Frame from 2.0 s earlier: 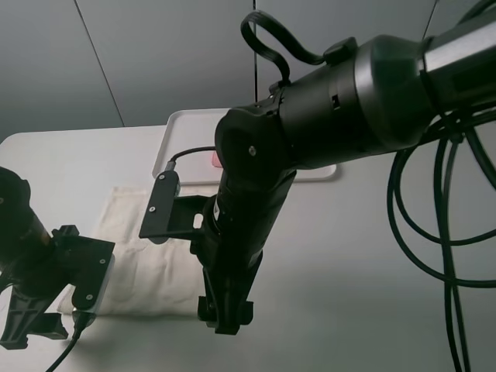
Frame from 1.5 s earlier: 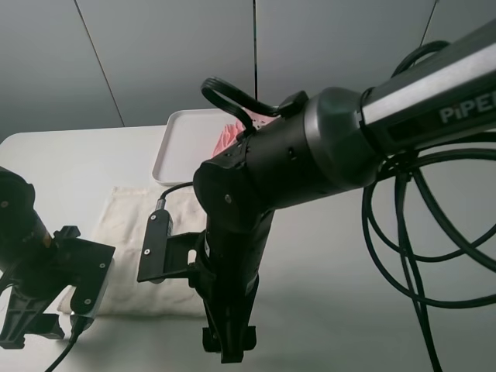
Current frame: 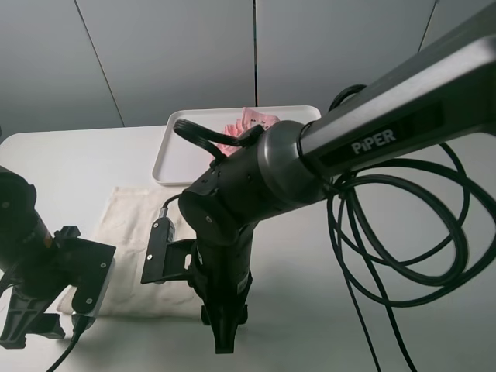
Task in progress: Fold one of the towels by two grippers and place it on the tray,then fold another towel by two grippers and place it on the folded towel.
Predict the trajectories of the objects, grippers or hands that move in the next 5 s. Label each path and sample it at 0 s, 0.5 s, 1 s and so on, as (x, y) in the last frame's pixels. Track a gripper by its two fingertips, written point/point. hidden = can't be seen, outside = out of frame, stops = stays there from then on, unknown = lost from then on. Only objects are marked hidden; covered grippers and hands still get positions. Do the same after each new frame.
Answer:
cream towel: (164, 253) (165, 253) (166, 251) (168, 245) (171, 231) (172, 222) (173, 220) (175, 217) stops
left gripper: (64, 336)/(72, 302) (71, 321)/(75, 303) (77, 305)/(78, 300) (77, 289)/(78, 285) (82, 253)/(82, 249) (93, 234)/(91, 230) (97, 231)/(98, 224) (98, 225)/(101, 213) (91, 219)/(103, 206) (45, 206)/(89, 211) (64, 214)/(106, 216)
right gripper: (216, 329)/(220, 301) (217, 319)/(220, 304) (218, 308)/(219, 303) (216, 295)/(218, 289) (221, 253)/(222, 248) (228, 215)/(230, 211) (227, 204)/(232, 197) (224, 207)/(235, 194) (216, 209)/(245, 186) (221, 197)/(271, 171) (222, 204)/(271, 174)

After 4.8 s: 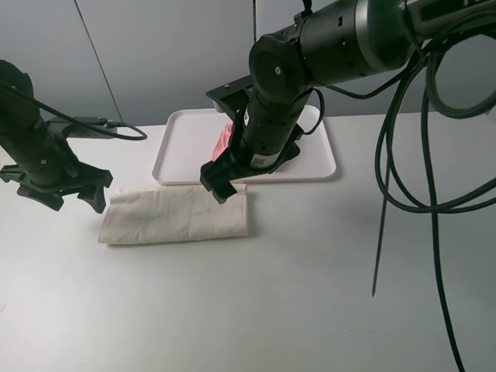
left gripper: (59, 209)/(102, 212) (71, 220)/(112, 221) (74, 222)/(115, 222) stops
right gripper: (221, 202)/(270, 173) (225, 207)/(273, 177) (221, 209)/(270, 179) (218, 209)/(267, 183) (217, 211)/(266, 190) (223, 223)/(272, 206) (228, 225)/(268, 213) (228, 224)/(259, 216) (224, 224)/(255, 217) (226, 224)/(250, 218) (216, 217)/(232, 213)

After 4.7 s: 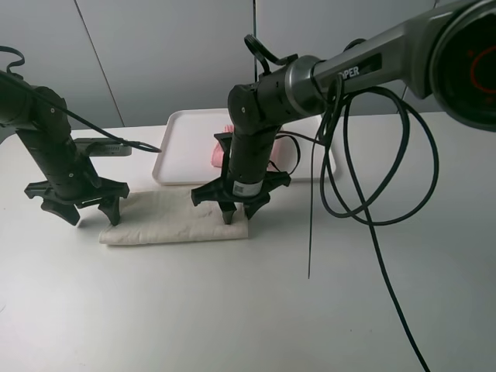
cream towel: (176, 216) (168, 215) (160, 214) (153, 213) (146, 214) (142, 215) (142, 215) (142, 215) (140, 214) (134, 210) (133, 207)
left gripper: (76, 225)/(115, 225) (76, 225)/(115, 225) (76, 225)/(115, 225) (76, 225)/(115, 225) (76, 224)/(115, 225) (76, 221)/(116, 222) (77, 215)/(116, 217) (78, 207)/(116, 210) (79, 183)/(115, 184) (73, 177)/(110, 178) (69, 171)/(105, 171)
right gripper: (228, 224)/(248, 219) (209, 213)/(223, 210) (190, 203)/(198, 200) (170, 199)/(174, 197) (146, 204)/(152, 204) (133, 207)/(139, 208) (133, 208)/(139, 208) (133, 208)/(139, 208) (129, 205)/(136, 208) (114, 194)/(129, 205) (112, 189)/(138, 203)

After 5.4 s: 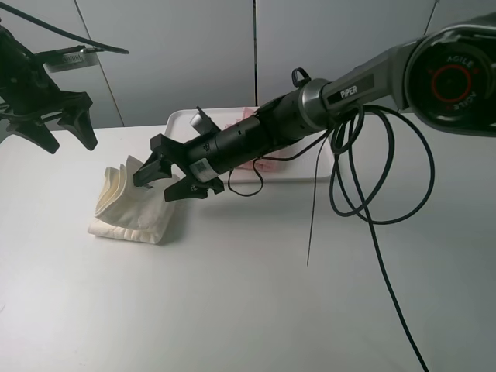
cream towel: (134, 204) (134, 204) (134, 204) (133, 205) (133, 208) (130, 198) (158, 156) (181, 90) (217, 86) (231, 108) (245, 130)
right gripper: (135, 184)/(165, 199) (160, 197)/(193, 207) (157, 203)/(188, 211) (147, 211)/(175, 217) (156, 214)/(163, 215) (150, 198)/(155, 198) (177, 151)/(183, 150) (198, 87)/(203, 86) (233, 83)/(238, 82) (247, 106)/(253, 105) (262, 129)/(268, 128)

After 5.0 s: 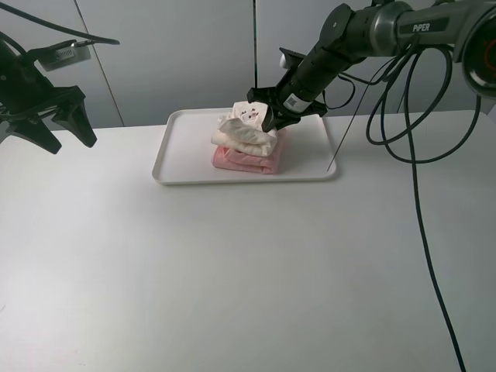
left gripper: (57, 153)/(91, 147) (55, 148)/(90, 141) (38, 126)/(77, 121) outside outside outside outside outside outside outside outside
right gripper: (263, 131)/(270, 130) (262, 103)/(292, 103) (280, 62)/(332, 58) (361, 116)/(429, 99) outside outside outside outside outside outside outside

